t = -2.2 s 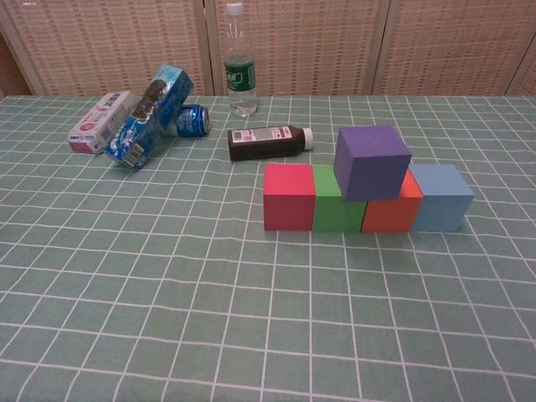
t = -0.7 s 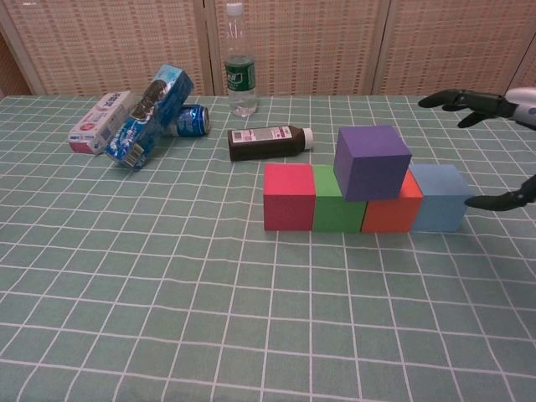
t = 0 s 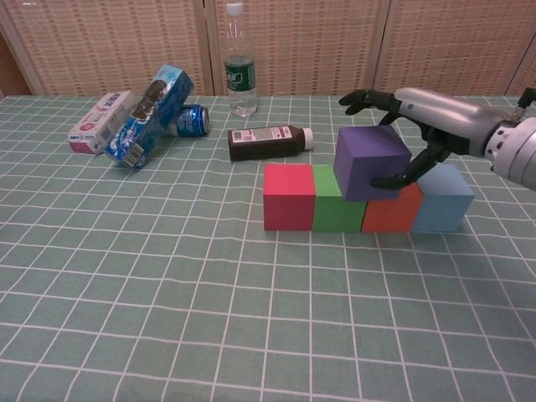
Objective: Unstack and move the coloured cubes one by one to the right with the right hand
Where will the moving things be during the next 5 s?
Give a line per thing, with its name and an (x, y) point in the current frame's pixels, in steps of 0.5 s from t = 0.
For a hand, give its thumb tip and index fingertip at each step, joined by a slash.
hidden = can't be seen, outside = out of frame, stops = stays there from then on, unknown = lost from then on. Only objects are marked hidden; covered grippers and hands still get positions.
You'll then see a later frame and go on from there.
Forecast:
purple cube: (371, 162) (435, 129) hidden hidden hidden hidden hidden hidden hidden hidden hidden
light blue cube: (436, 198) (438, 198) (439, 198) (439, 198) (439, 198) (440, 202) (481, 164) (505, 148) (500, 156) stops
five-fingered robot hand: (373, 183)/(341, 102) (427, 144)/(416, 93) outside outside (473, 214)/(437, 140) (452, 216)/(424, 158) (474, 179)/(457, 132) (510, 150)/(499, 87) (475, 194)/(448, 124) (423, 226)/(390, 163) (406, 221)/(380, 165)

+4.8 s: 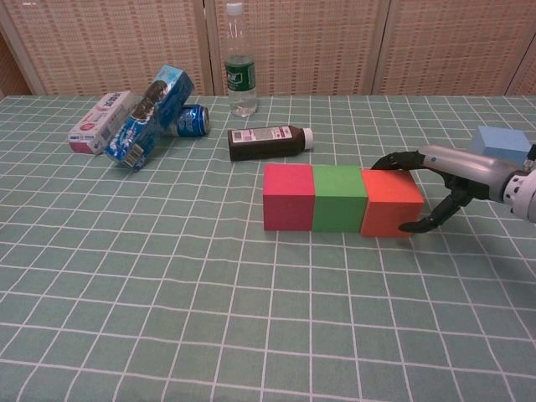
orange cube: (390, 203) (404, 191) (495, 241) (513, 247) (495, 259) stops
green cube: (338, 199) (338, 199) (338, 199) (338, 199) (338, 199) (338, 199) (338, 199) (336, 190) (403, 156) (413, 176) (417, 184)
five-fingered robot hand: (401, 227)/(373, 170) (412, 211)/(390, 158) (513, 264)/(462, 205) (534, 275)/(470, 197) (464, 245)/(409, 156) (395, 232)/(355, 153) (351, 224)/(321, 157) (340, 214)/(323, 156) (405, 182)/(390, 124) (445, 184)/(415, 99) outside

